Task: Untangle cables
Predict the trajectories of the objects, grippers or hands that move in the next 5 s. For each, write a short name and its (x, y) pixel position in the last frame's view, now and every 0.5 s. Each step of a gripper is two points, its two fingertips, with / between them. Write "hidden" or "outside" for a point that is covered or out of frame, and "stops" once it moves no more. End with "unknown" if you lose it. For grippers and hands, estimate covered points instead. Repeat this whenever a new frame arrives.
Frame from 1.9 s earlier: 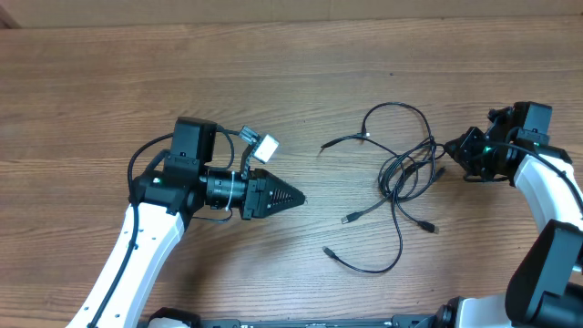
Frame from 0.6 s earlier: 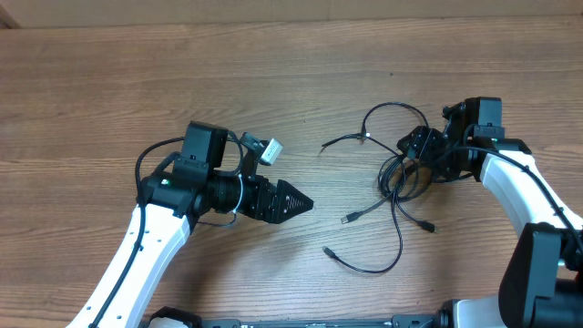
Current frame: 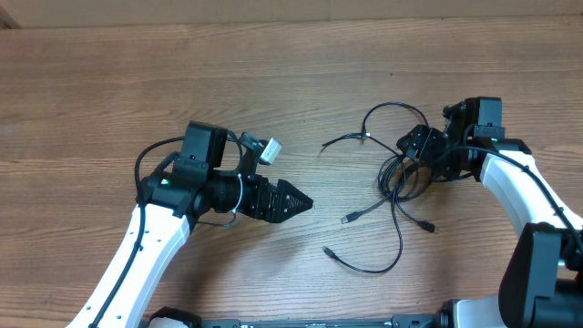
black cable: (394, 193) (389, 197) (378, 210) (359, 228) stops
black cable: (401, 159) (388, 159) (363, 172) (326, 199) (316, 201) stops
black cable: (392, 173) (384, 178) (362, 194) (326, 216) (324, 212) stops
robot's left gripper: (283, 197)/(311, 203) (283, 196)/(310, 203) (283, 196)/(310, 203) (281, 196)/(310, 202) (281, 196)/(310, 202) (274, 194)/(305, 197) (270, 189)/(304, 189) (298, 187)/(330, 178) (321, 193)/(347, 184) (311, 193)/(341, 179) (288, 175)/(302, 157)
robot's right gripper: (400, 144)/(425, 158) (392, 145)/(414, 162) (365, 162)/(369, 165) (301, 187)/(321, 192) (341, 146)/(365, 162) (367, 153)/(400, 164) (380, 168)/(417, 180) (380, 177)/(418, 190) (387, 183)/(428, 195) (389, 191)/(431, 203) (389, 186)/(431, 198)

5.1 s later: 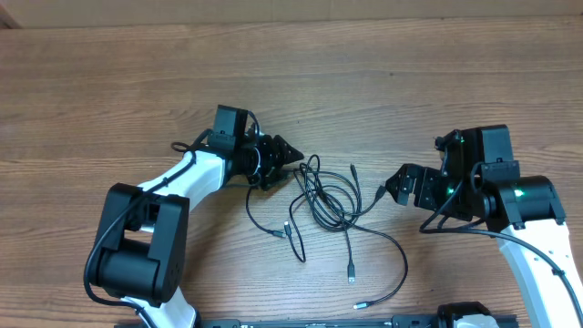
black cable: (355, 226) (357, 223) (343, 195) (316, 169) (311, 186) (310, 194) (310, 196) (308, 197) (305, 197) (299, 200) (308, 190)
black cable: (314, 200) (315, 199) (308, 175) (294, 160) (289, 188) (286, 194) (289, 192) (286, 194) (286, 194) (281, 198) (293, 191)
black cable: (324, 210) (327, 206) (318, 180) (301, 161) (300, 184) (298, 190) (299, 190) (298, 190) (297, 190) (295, 191) (306, 182)
robot's left gripper: (290, 174)/(304, 157) (311, 176)/(311, 176) (301, 146)/(301, 146) (298, 146)/(298, 146) (299, 157)/(299, 157) (299, 171)/(299, 171) (299, 173)/(299, 173) stops
robot's right gripper: (389, 185)/(431, 197) (389, 186)/(431, 197) (374, 191)/(410, 202) (354, 177)/(380, 182) (324, 172)/(357, 178) (323, 182)/(354, 155) (316, 185)/(333, 151) (317, 168)/(317, 168) (311, 182)/(319, 156) (309, 172)/(309, 172) (339, 152)/(339, 152)

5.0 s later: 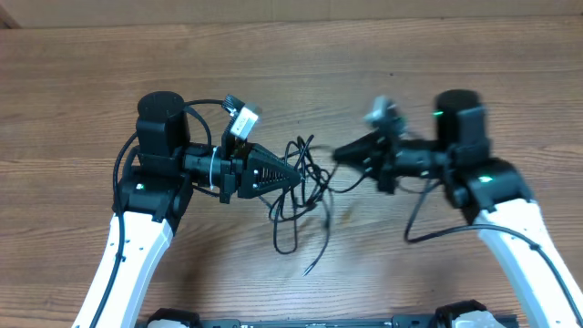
black cable: (308, 190) (351, 166) (315, 179) (298, 191) (302, 198) (297, 208) (301, 207) (309, 204) (308, 205) (301, 196) (294, 193)
black cable: (293, 191) (314, 187) (289, 192) (278, 198) (285, 201) (285, 205) (294, 203) (300, 198) (295, 195) (290, 194) (283, 193)
black cable: (306, 182) (337, 175) (306, 181) (294, 188) (304, 191) (307, 195) (329, 186) (358, 177) (350, 189) (340, 190) (337, 190)
robot's left gripper: (299, 177)/(299, 177) (299, 177)/(299, 177) (299, 177)/(299, 177) (300, 177)/(300, 177) (307, 184)/(307, 185) (311, 186)/(311, 186) (310, 187)/(310, 188) (311, 183)/(311, 183) (311, 180)/(311, 180) (296, 164)/(296, 164) (296, 165)/(296, 165)
robot's right gripper: (339, 152)/(339, 152) (437, 131)/(437, 131) (433, 135)/(452, 142) (398, 172)/(409, 166) (354, 189)/(359, 148) (326, 190)/(328, 174) (343, 154)/(343, 154) (437, 136)/(441, 137) (401, 160)/(412, 160) (364, 193)/(366, 166) (344, 169)/(344, 152)

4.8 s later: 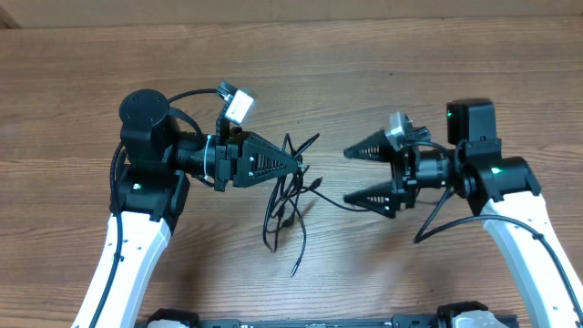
black cable: (294, 193) (294, 193) (294, 193) (314, 184) (333, 175) (312, 192) (313, 191) (313, 191) (313, 191) (319, 185) (341, 178)
black cable: (283, 193) (283, 193) (283, 193) (299, 178) (314, 163) (282, 191) (286, 188) (286, 188) (283, 188) (292, 180) (310, 179)
black cable: (337, 190) (337, 190) (337, 190) (354, 183) (372, 175) (348, 187) (346, 191) (342, 193) (340, 194) (349, 190) (364, 183)
robot's right gripper: (347, 196)/(345, 154) (322, 184)/(325, 146) (294, 166)/(304, 133) (289, 146)/(289, 146) (359, 118)/(359, 117) (398, 126)/(411, 129) (360, 151)/(367, 142) (315, 170)/(317, 169) (300, 168)/(306, 174) (316, 161)/(316, 161) (406, 132)/(406, 132)

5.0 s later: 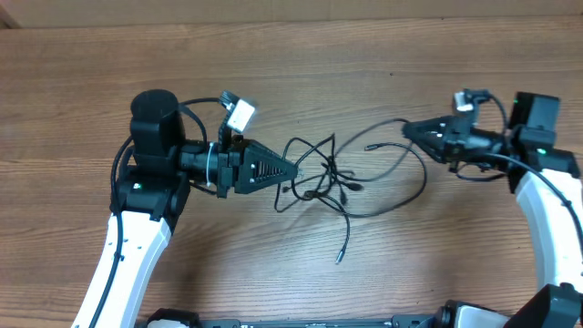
black cable: (341, 178) (346, 180) (305, 187) (306, 187) (307, 188) (307, 189) (307, 189) (308, 189) (309, 183) (315, 165) (316, 188)
black cable: (310, 179) (313, 184) (287, 195) (286, 198) (279, 202) (271, 205) (270, 205) (269, 204) (268, 196) (267, 167) (281, 179)
black cable: (364, 183) (368, 191) (348, 190) (347, 190) (346, 189) (346, 189) (346, 189) (346, 189) (347, 183) (351, 165) (348, 187)
robot's left gripper: (296, 172)/(296, 172) (276, 165)/(276, 165) (228, 175)/(244, 167) (221, 188)/(258, 167) (247, 206)/(275, 186) (261, 207)/(275, 195) (259, 194)/(267, 184) (262, 191)/(271, 181) (276, 173)/(276, 173) (300, 131)/(300, 132) (308, 171)/(308, 171)
robot's right gripper: (406, 132)/(406, 132) (409, 146)/(409, 146) (410, 162)/(434, 190) (388, 166)/(417, 188) (388, 165)/(417, 187) (388, 166)/(418, 187) (389, 167)/(419, 188) (389, 167)/(419, 188) (388, 173)/(419, 192) (373, 170)/(391, 176) (359, 151)/(370, 151)

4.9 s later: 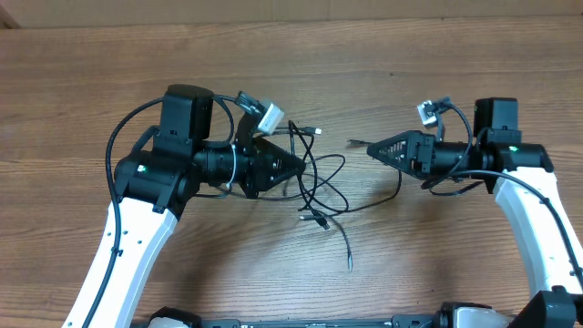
black cable: (316, 187) (318, 192) (317, 196) (312, 197) (312, 196) (333, 187) (331, 187) (287, 133) (286, 140) (289, 138) (248, 127)
black cable: (281, 179) (282, 181) (282, 183) (282, 183) (282, 183) (287, 185) (281, 179) (269, 161) stops
black cable: (348, 186) (348, 190) (347, 193) (344, 194) (344, 194) (357, 191) (355, 191) (346, 158) (345, 161) (342, 165) (344, 169)
robot's left gripper: (305, 167)/(305, 167) (314, 177)/(314, 177) (312, 178)/(312, 178) (301, 171)/(301, 171) (305, 171)/(305, 171) (334, 204)/(334, 204) (330, 171)/(330, 171) (245, 82)/(245, 82) (255, 110)/(255, 111) (280, 115)/(280, 115) (259, 88)/(259, 88)
robot's right gripper: (368, 151)/(380, 156) (323, 143)/(344, 141) (314, 154)/(342, 156) (331, 155)/(354, 154) (311, 165)/(334, 157) (326, 127)/(357, 138) (354, 161)/(391, 174) (367, 176)/(406, 193) (353, 147)/(386, 158) (319, 145)/(347, 154) (307, 173)/(342, 194)

